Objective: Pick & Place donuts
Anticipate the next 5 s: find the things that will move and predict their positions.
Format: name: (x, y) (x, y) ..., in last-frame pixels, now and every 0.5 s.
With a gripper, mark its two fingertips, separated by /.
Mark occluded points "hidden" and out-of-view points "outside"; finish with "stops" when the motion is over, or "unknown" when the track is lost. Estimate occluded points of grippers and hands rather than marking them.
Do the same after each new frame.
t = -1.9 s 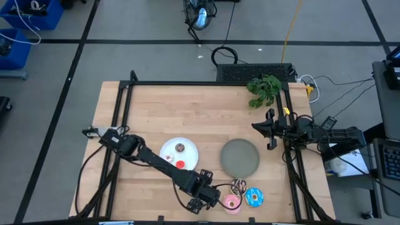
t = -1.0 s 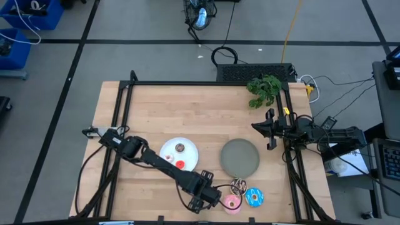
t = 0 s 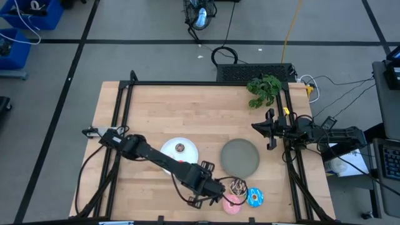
robot's left gripper: (206, 184)/(205, 187) (203, 170)/(202, 173) (201, 148)/(200, 151) (195, 154)/(195, 157) (195, 157)/(195, 160) (195, 155)/(195, 158) (194, 154)/(194, 157) (193, 154)/(193, 157) (192, 151)/(192, 159) (193, 149)/(193, 161) (189, 152)/(188, 162)

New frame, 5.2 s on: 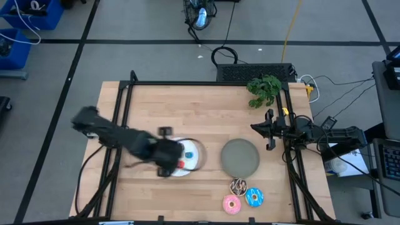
robot's left gripper: (177, 150)/(177, 154) (159, 131)/(159, 131) (162, 137)/(162, 137) (156, 127)/(156, 127) (154, 112)/(155, 114) stops
robot's right gripper: (251, 126)/(251, 126) (251, 125)/(251, 125) (251, 126)/(251, 126) (251, 130)/(251, 130) (252, 131)/(252, 131) (244, 147)/(244, 147) (254, 186)/(254, 186) (255, 191)/(255, 191) (253, 195)/(255, 187) (253, 200)/(255, 190) (255, 199)/(257, 190)

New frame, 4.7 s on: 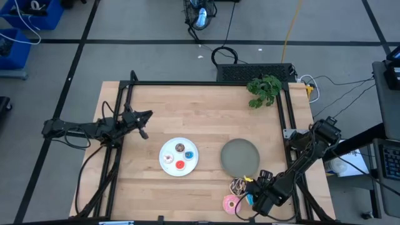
large blue donut: (254, 197) (254, 196) (252, 194) (248, 185) (238, 171) (236, 150) stops
robot's right gripper: (254, 198)/(257, 188) (256, 196)/(257, 192) (255, 193)/(255, 192) (249, 185)/(249, 185) (239, 172)/(239, 171) (237, 141)/(237, 140) (232, 144)/(232, 144) (233, 146)/(233, 146) (234, 149)/(237, 142) (231, 152)/(235, 144) (230, 171)/(231, 164)

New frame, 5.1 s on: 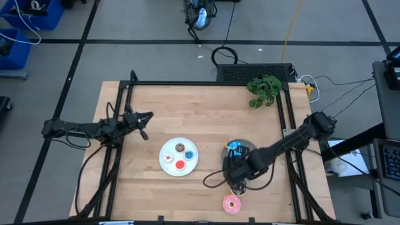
robot's right gripper: (231, 172)/(232, 166) (235, 183)/(236, 180) (230, 193)/(230, 193) (224, 204)/(224, 204) (222, 203)/(220, 195) (227, 207)/(223, 197) (229, 206)/(225, 197) (227, 204)/(225, 200) (221, 208)/(220, 207) (231, 181)/(231, 180) (245, 153)/(245, 153)

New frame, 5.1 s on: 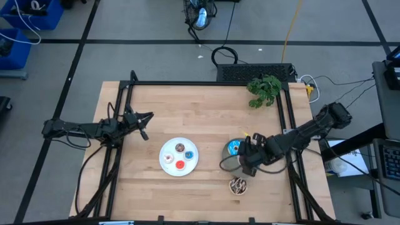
robot's right gripper: (245, 156)/(245, 155) (248, 156)/(248, 156) (248, 156)/(248, 156) (250, 156)/(250, 156) (249, 159)/(252, 153) (249, 159)/(253, 151) (250, 158)/(253, 149) (245, 158)/(246, 149) (233, 178)/(233, 169) (239, 183)/(238, 180) (239, 180)/(239, 180)

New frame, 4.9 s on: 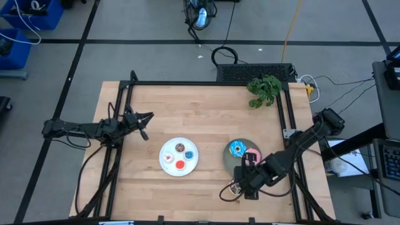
robot's right gripper: (240, 179)/(240, 179) (238, 180)/(238, 180) (232, 177)/(232, 177) (230, 187)/(230, 187) (235, 197)/(235, 197) (240, 199)/(240, 189) (237, 200)/(236, 189) (237, 200)/(236, 190) (234, 195)/(234, 193) (232, 194)/(232, 194) (237, 183)/(237, 183)

